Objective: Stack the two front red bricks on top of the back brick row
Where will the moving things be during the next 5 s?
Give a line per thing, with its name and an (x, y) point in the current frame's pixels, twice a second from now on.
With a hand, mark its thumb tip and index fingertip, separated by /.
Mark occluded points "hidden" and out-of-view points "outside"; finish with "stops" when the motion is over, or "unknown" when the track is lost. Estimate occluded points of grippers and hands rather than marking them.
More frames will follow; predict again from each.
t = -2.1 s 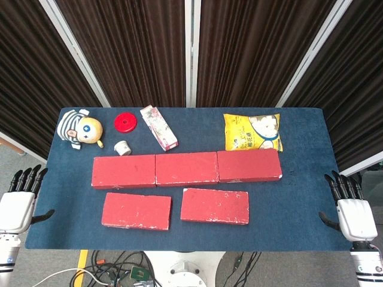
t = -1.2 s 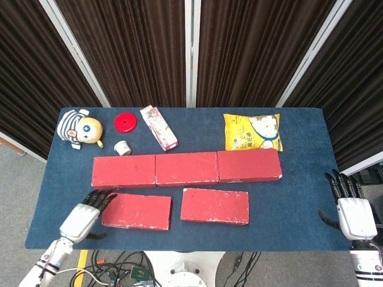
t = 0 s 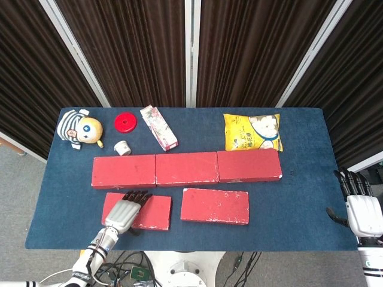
red foam brick: (136, 211) (136, 211) (136, 211) (137, 212) (131, 200) (129, 175) (139, 169) stops
left robot hand: (140, 234)/(152, 194) (138, 231)/(150, 192) (138, 230)/(149, 192) (140, 230)/(149, 193) (134, 219)/(143, 182) (133, 193)/(139, 156) (145, 185)/(149, 151) (146, 184)/(151, 150) (145, 184)/(151, 150) (145, 185)/(152, 150) (146, 185)/(153, 149)

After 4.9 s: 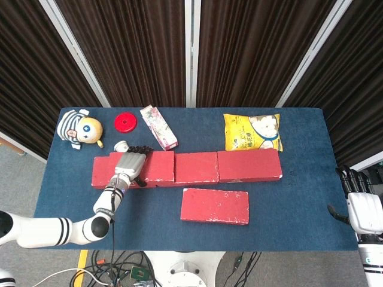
red foam brick: (215, 206) (215, 206) (215, 206) (215, 206) (215, 206) (215, 206) (215, 206) (213, 207) (222, 196) (226, 171) (217, 165)
left robot hand: (146, 185)/(153, 149) (147, 185)/(155, 147) (102, 178)/(101, 133) (63, 201)/(55, 157) (50, 212)/(40, 168) (47, 215)/(37, 172) stops
right robot hand: (328, 206)/(336, 168) (326, 207)/(333, 169) (294, 221)/(290, 180) (252, 228)/(238, 189) (236, 227)/(221, 189) (228, 226)/(214, 188) (226, 225)/(213, 187) (223, 225)/(212, 187) (235, 216)/(218, 175) (240, 189)/(222, 150) (230, 180)/(214, 144)

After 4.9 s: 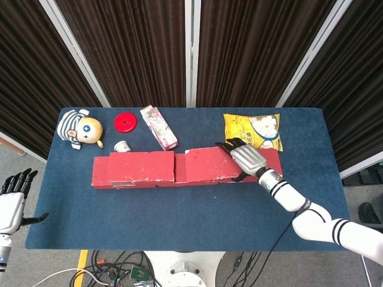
red foam brick: (218, 164) (214, 165) (214, 164) (212, 164) (208, 163) (207, 164) stops
right robot hand: (232, 180)/(215, 143) (226, 179)/(209, 145) (226, 179)/(210, 144) (224, 178)/(208, 144) (220, 178)/(205, 143) (218, 178)/(203, 143) (217, 178)/(202, 144) (216, 179)/(201, 145) stops

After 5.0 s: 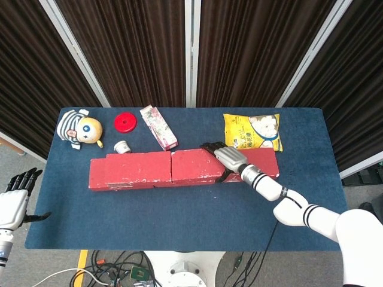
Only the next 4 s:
right robot hand: (215, 181)/(200, 146) (219, 180)/(202, 143) (239, 167)/(227, 128) (243, 163)/(232, 128) (242, 163)/(232, 128) (238, 165)/(227, 130) (238, 164)/(227, 129) (250, 171)/(237, 134) (280, 194)/(268, 156)

